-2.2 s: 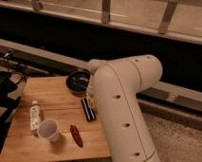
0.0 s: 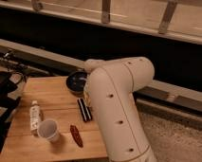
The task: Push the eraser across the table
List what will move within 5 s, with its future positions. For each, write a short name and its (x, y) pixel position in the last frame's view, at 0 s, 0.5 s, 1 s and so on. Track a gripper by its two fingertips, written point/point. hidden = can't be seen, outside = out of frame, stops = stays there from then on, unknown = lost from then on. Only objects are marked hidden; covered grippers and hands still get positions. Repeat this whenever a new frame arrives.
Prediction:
black eraser with white stripes: (85, 110) (83, 110) (81, 110) (79, 110) (78, 111) (77, 111) (75, 111) (74, 111) (73, 111) (72, 111) (71, 111)
robot's right gripper: (87, 106)/(89, 106) (85, 105)/(88, 105) (81, 104)/(83, 104) (89, 105)/(92, 105) (90, 112)/(93, 112) (82, 114)/(86, 114) (79, 111)/(81, 111) (76, 109)/(77, 109) (71, 108)/(72, 108) (65, 106)/(66, 106) (65, 104)/(66, 104)

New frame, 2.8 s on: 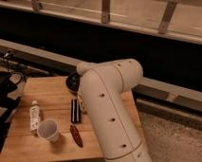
black eraser with white stripes: (76, 111) (75, 111) (74, 111) (73, 111) (72, 111) (71, 111) (70, 112) (69, 112) (68, 112) stops
robot's right gripper: (82, 111)/(84, 111) (76, 110)/(78, 109) (72, 108)/(73, 108) (66, 106)/(68, 106) (63, 105)/(64, 105) (71, 105)/(73, 105) (82, 109)/(84, 109) (80, 113)/(82, 113) (75, 110)/(76, 110) (70, 108)/(71, 108) (66, 106)/(68, 106)

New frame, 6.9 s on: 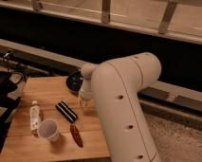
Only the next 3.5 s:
black eraser with white stripes: (67, 112) (67, 112) (67, 112) (67, 112) (67, 112) (65, 113) (55, 111) (51, 110)
robot's right gripper: (82, 110)/(83, 110) (76, 108)/(78, 109) (83, 115)/(84, 115) (82, 116)/(83, 116) (79, 117)/(80, 117) (73, 117)/(75, 117) (56, 117)/(57, 117) (50, 115)/(52, 115)

